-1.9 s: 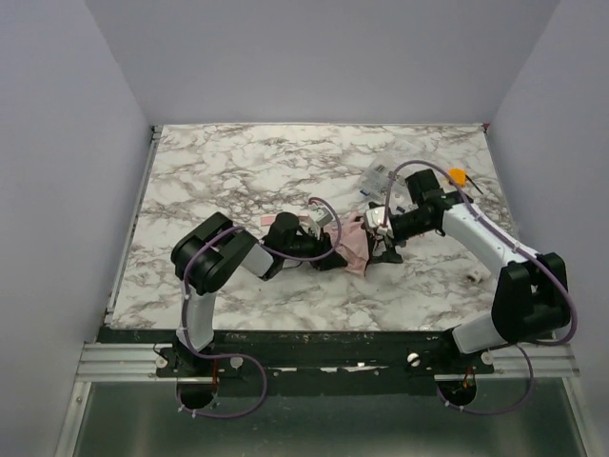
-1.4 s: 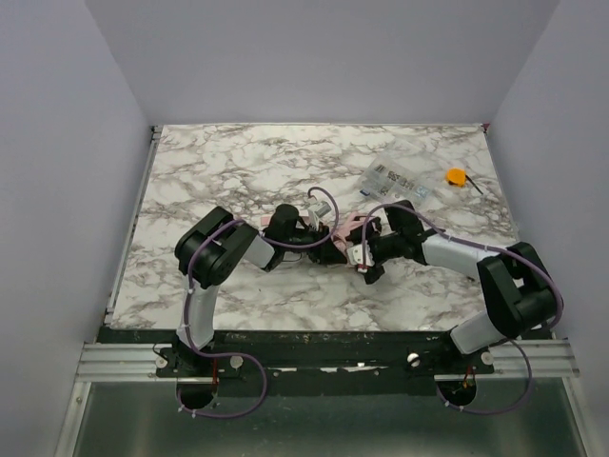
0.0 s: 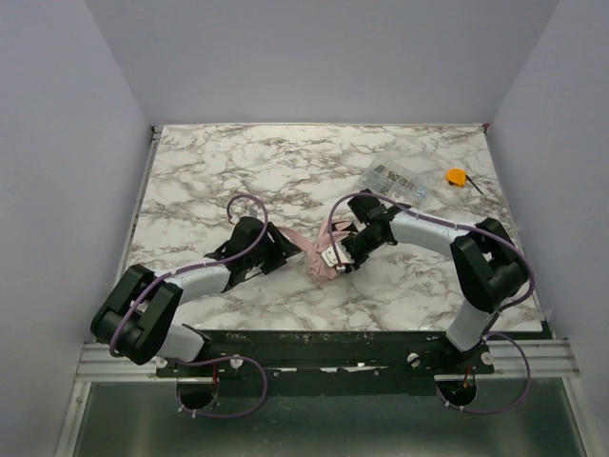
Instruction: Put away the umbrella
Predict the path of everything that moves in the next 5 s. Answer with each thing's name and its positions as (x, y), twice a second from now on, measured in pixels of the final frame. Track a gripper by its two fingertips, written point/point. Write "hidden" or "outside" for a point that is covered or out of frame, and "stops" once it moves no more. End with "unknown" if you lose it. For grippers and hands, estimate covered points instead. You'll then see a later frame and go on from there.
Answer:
pink folding umbrella: (337, 250) (340, 261) (341, 266) (343, 272) stops
robot's left gripper: (287, 259)/(299, 249) (301, 244)/(303, 241) (306, 222)/(311, 218) (296, 199)/(303, 195) (255, 204)/(273, 198) (291, 253)/(309, 243) (306, 247)/(320, 235) (308, 240)/(314, 229) (310, 240)/(314, 234) (314, 234)/(314, 234) (322, 225)/(322, 225)
robot's right gripper: (339, 270)/(333, 261) (337, 288)/(331, 279) (335, 288)/(329, 279) (332, 289)/(329, 281) stops

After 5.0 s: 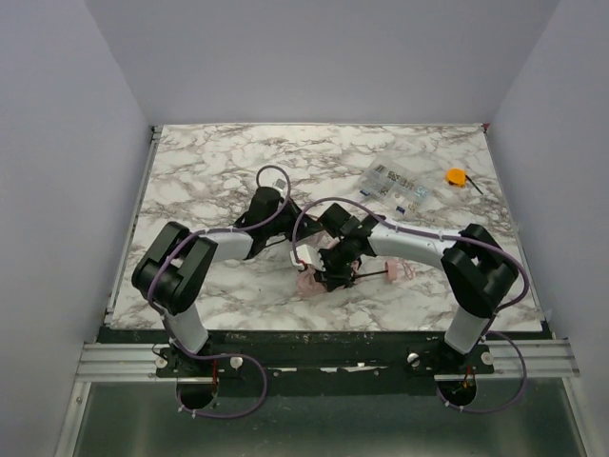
pink folding umbrella: (343, 274) (339, 271) (339, 270) (339, 270) (339, 270) (340, 269) (341, 268) (339, 263) (337, 270) (328, 275) (328, 275)
robot's left gripper: (322, 225)/(322, 225) (327, 218)/(327, 218) (305, 211)/(318, 205) (293, 242)/(308, 237) (304, 240)/(305, 240) (325, 227)/(325, 227) (326, 228)/(326, 228) (318, 236)/(318, 236) (318, 239)/(318, 239) (315, 240)/(315, 240) (296, 200)/(314, 197)
robot's right gripper: (328, 289)/(325, 279) (323, 285)/(319, 275) (324, 284)/(321, 275) (324, 285)/(321, 275) (324, 285)/(321, 275) (326, 280)/(323, 270) (325, 279)/(322, 269) (326, 273)/(324, 263) (318, 284)/(315, 274) (306, 289)/(303, 279) (309, 288)/(306, 279)

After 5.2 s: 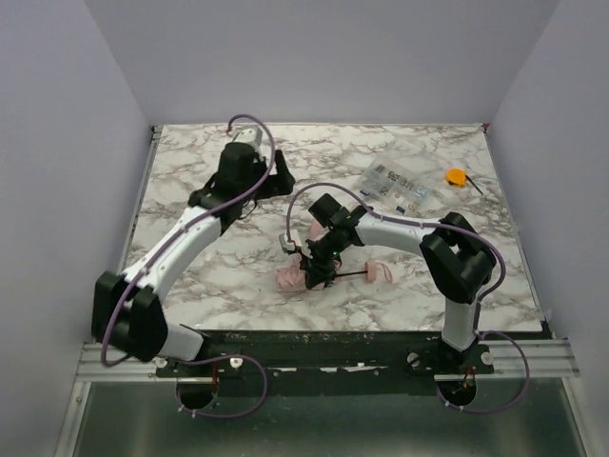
pink folding umbrella: (328, 274) (354, 281) (366, 290) (373, 284) (374, 270) (369, 270) stops
robot's left gripper: (264, 184)/(294, 180) (297, 245)/(314, 276) (334, 275)/(335, 309) (350, 290)/(351, 297) (352, 281)/(355, 289) (354, 280)/(357, 283) (335, 268)/(346, 272) (298, 266)/(314, 284) (338, 258)/(347, 289) (344, 277)/(345, 279) (341, 265)/(343, 266)
robot's right gripper: (311, 287)/(309, 279) (340, 291)/(339, 285) (347, 299)/(346, 294) (357, 291)/(357, 281) (390, 243)/(392, 209) (372, 289)/(361, 260) (365, 277)/(361, 268) (363, 279)/(359, 271) (359, 284)/(357, 277) (361, 283)/(358, 273) (363, 265)/(355, 232)

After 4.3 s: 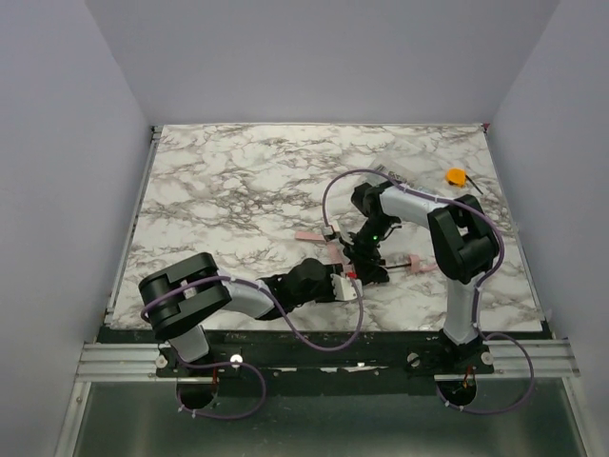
pink folding umbrella: (369, 270) (368, 268) (367, 265) (365, 264) (358, 266) (349, 267) (344, 266) (349, 266) (348, 265) (349, 271) (362, 295)
robot's left gripper: (340, 273)/(342, 287) (342, 266)/(344, 267) (345, 272)/(346, 273) (343, 277)/(344, 277) (334, 281)/(337, 281) (303, 275)/(319, 277) (294, 278)/(315, 282) (301, 240)/(318, 228) (307, 213)/(325, 207) (292, 252)/(310, 274) (322, 275)/(329, 310)
robot's right gripper: (359, 284)/(357, 277) (367, 249)/(366, 221) (360, 274)/(349, 243) (369, 283)/(356, 259) (356, 279)/(351, 272) (349, 279)/(344, 270) (348, 279)/(342, 270) (348, 280)/(342, 270) (346, 279)/(341, 269) (340, 280)/(337, 272) (352, 305)/(350, 300)

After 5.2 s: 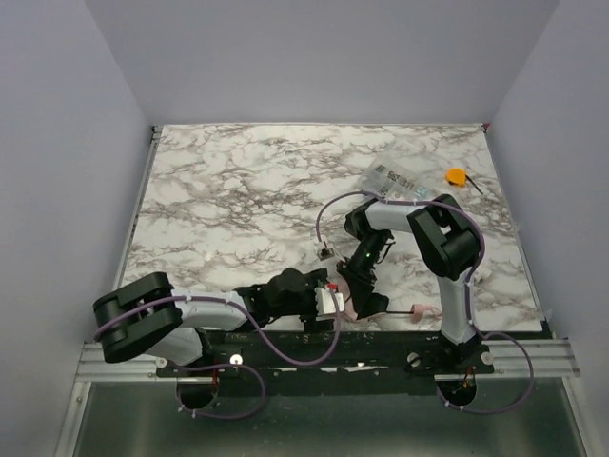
pink folding umbrella: (368, 305) (370, 292) (373, 280) (375, 268) (369, 267) (363, 267) (359, 268) (363, 271) (371, 275) (377, 275) (379, 255)
robot's left gripper: (331, 286)/(334, 320) (349, 305)/(350, 311) (349, 282)/(353, 288) (351, 279)/(354, 282) (350, 277)/(353, 279) (348, 279)/(351, 279) (324, 271)/(332, 271) (305, 272)/(316, 291) (337, 268)/(342, 292) (347, 283)/(348, 289) (355, 269)/(359, 277)
robot's right gripper: (357, 312)/(357, 308) (361, 308)/(361, 302) (373, 229)/(377, 198) (364, 277)/(354, 244) (361, 283)/(354, 254) (357, 280)/(353, 266) (348, 282)/(344, 268) (347, 281)/(343, 270) (353, 290)/(351, 282) (358, 291)/(356, 283) (379, 234)/(381, 207)

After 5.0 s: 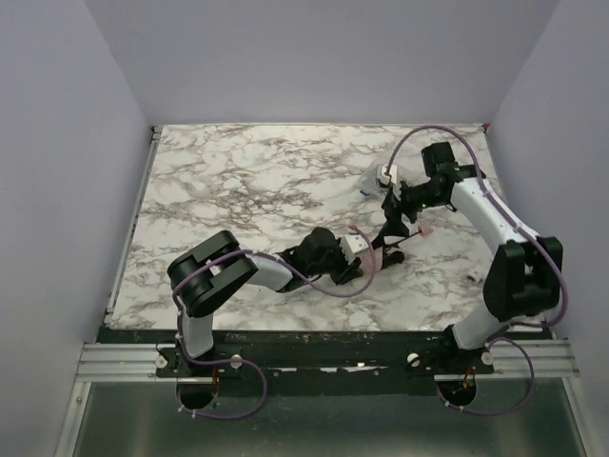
pink folding umbrella: (379, 255) (374, 257) (370, 260) (363, 263) (365, 267) (371, 274) (377, 267) (377, 262) (374, 260) (369, 259) (365, 264)
robot's left gripper: (355, 270)/(359, 277) (353, 270)/(355, 275) (351, 271)/(353, 274) (312, 260)/(327, 276) (327, 266)/(336, 299) (341, 276)/(342, 288) (351, 271)/(353, 278) (350, 268)/(352, 272) (346, 268)/(349, 271) (314, 245)/(331, 258) (301, 262)/(316, 282)
robot's right gripper: (379, 233)/(381, 208) (382, 267)/(374, 234) (364, 264)/(363, 256) (354, 270)/(351, 260) (351, 277)/(349, 270) (353, 284)/(351, 278) (371, 240)/(369, 212) (372, 276)/(362, 243) (359, 266)/(357, 259) (353, 265)/(351, 256) (345, 269)/(344, 263)

